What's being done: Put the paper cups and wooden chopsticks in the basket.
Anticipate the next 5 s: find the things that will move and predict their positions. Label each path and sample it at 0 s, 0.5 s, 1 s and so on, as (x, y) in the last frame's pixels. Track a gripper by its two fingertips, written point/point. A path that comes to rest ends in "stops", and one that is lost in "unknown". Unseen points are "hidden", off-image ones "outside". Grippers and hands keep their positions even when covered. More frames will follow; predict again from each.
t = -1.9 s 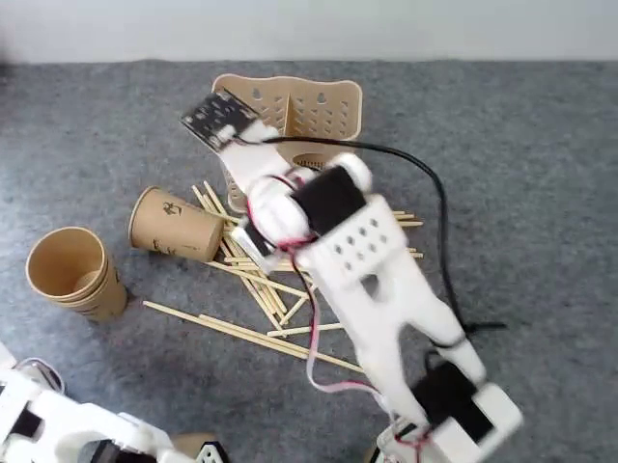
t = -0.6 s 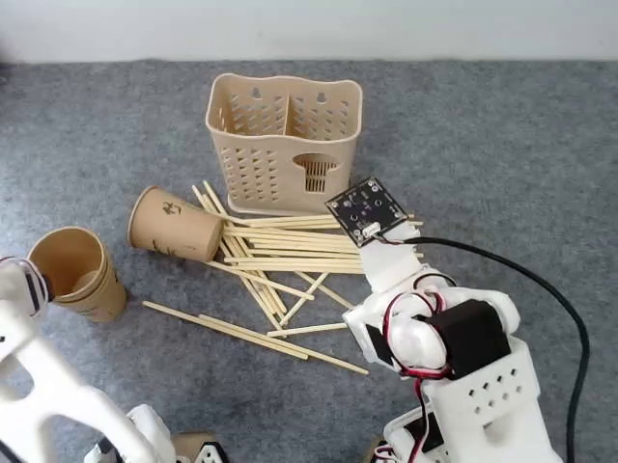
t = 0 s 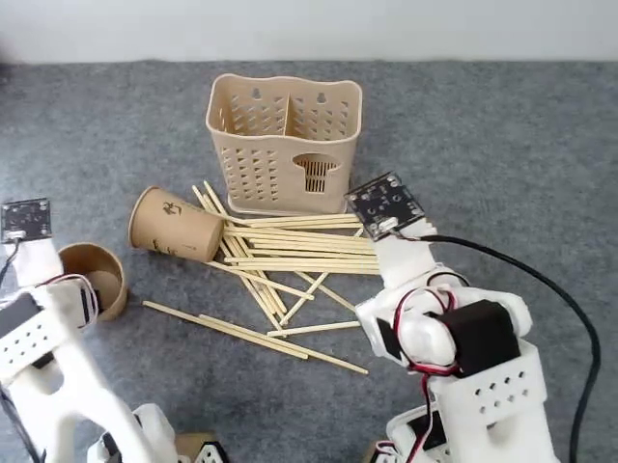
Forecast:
stack of brown paper cups: (89, 282) (102, 296) (149, 314) (196, 331) (221, 342) (231, 348) (239, 353) stops
left gripper: (63, 301)/(75, 300) (66, 299)/(74, 301) (116, 307)/(125, 310) (167, 315)/(175, 319) (193, 324)/(210, 333) (201, 332)/(236, 349) (205, 336)/(255, 359) (177, 292)/(239, 313) (113, 251)/(180, 254) (106, 223)/(159, 229) (132, 219)/(178, 231)
right gripper: (385, 313)/(399, 306) (409, 305)/(425, 300) (425, 304)/(441, 300) (441, 303)/(456, 300) (449, 303)/(464, 300) (452, 303)/(467, 300) (454, 303)/(469, 300) (454, 303)/(469, 300) (453, 305)/(468, 302) (449, 308)/(464, 305) (448, 309)/(463, 306)

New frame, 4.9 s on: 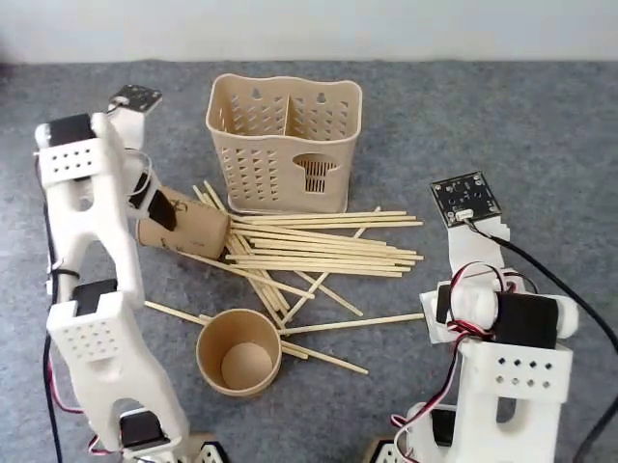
brown paper cup: (182, 224) (199, 218) (210, 208) (196, 225) (201, 226) (201, 226) (201, 226) (201, 226) (203, 226) (214, 232) (234, 252)
beige plastic basket: (285, 144) (285, 144) (286, 144) (286, 144) (286, 144) (286, 144) (286, 144) (286, 144) (286, 144) (290, 144) (313, 147)
left gripper: (127, 220)/(174, 231) (151, 214)/(194, 231) (154, 208)/(178, 222) (137, 197)/(154, 203) (143, 206)/(156, 214) (159, 211)/(178, 221) (92, 206)/(114, 210) (95, 216)/(115, 216) (121, 216)/(139, 217) (159, 211)/(179, 213) (198, 237)/(217, 242)

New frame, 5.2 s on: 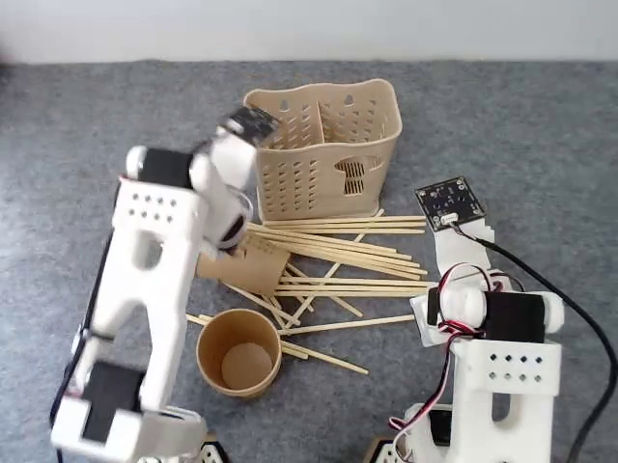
brown paper cup: (242, 260) (240, 256) (249, 261) (262, 269) (269, 274) (269, 274) (269, 274) (269, 274) (268, 277) (272, 276) (273, 276)
left gripper: (214, 247)/(232, 254) (179, 255)/(198, 261) (187, 275)/(206, 282) (207, 297)/(224, 306) (200, 311)/(217, 319) (154, 313)/(171, 317) (108, 314)/(126, 314) (99, 325)/(116, 323) stops
right gripper: (438, 313)/(454, 309) (438, 313)/(454, 309) (438, 313)/(454, 309) (438, 313)/(454, 309) (422, 308)/(440, 302) (383, 298)/(404, 286) (343, 287)/(369, 270) (275, 301)/(309, 268) (258, 302)/(297, 266) stops

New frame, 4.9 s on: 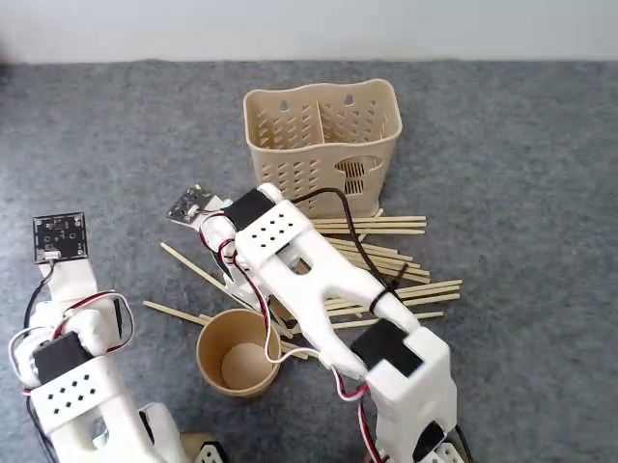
brown paper cup: (273, 276) (272, 276) (271, 276) (270, 274) (263, 271) (249, 277) (236, 283) (222, 292) (223, 296) (219, 302) (205, 314)
right gripper: (259, 305)/(295, 267) (256, 301)/(293, 264) (256, 300)/(293, 264) (256, 300)/(293, 265) (252, 296)/(286, 261) (246, 313)/(278, 275) (240, 330)/(270, 287) (218, 336)/(256, 276) (214, 339)/(257, 271) (211, 346)/(262, 275) (202, 358)/(264, 284)

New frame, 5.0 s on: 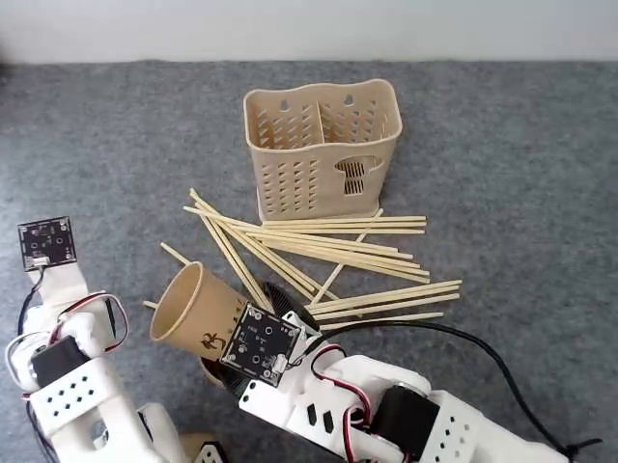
brown paper cup: (205, 314) (210, 328) (212, 334) (201, 341) (240, 354) (234, 347) stops
right gripper: (202, 358)/(264, 284) (232, 352)/(284, 279) (252, 357)/(274, 319) (236, 361)/(241, 347) (272, 328)/(276, 313) (269, 324)/(274, 310) (259, 321)/(269, 309) (257, 329)/(274, 315) (257, 331)/(280, 314) (260, 334)/(281, 313) (263, 342)/(280, 316)

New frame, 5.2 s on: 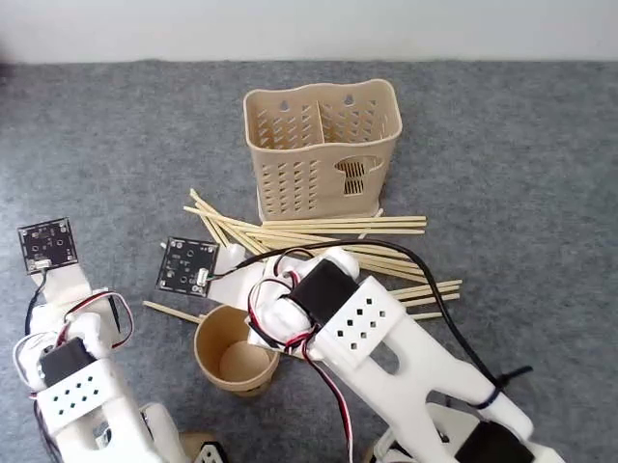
stack of brown paper cups: (238, 353) (238, 353) (238, 353) (244, 355) (260, 317) (279, 251) (337, 145) (355, 108) (357, 118) (358, 132) (358, 132)
brown paper cup: (238, 349) (238, 349) (238, 349) (244, 354) (260, 316) (279, 248) (337, 140) (355, 100) (358, 99) (359, 106) (359, 106)
right gripper: (265, 345)/(280, 317) (262, 343)/(283, 319) (262, 341)/(281, 326) (268, 341)/(280, 332) (284, 296)/(294, 288) (303, 222)/(315, 212) (370, 128)/(382, 120) (381, 89)/(394, 83) (387, 86)/(402, 68) (402, 109)/(421, 88) (415, 137)/(436, 127)

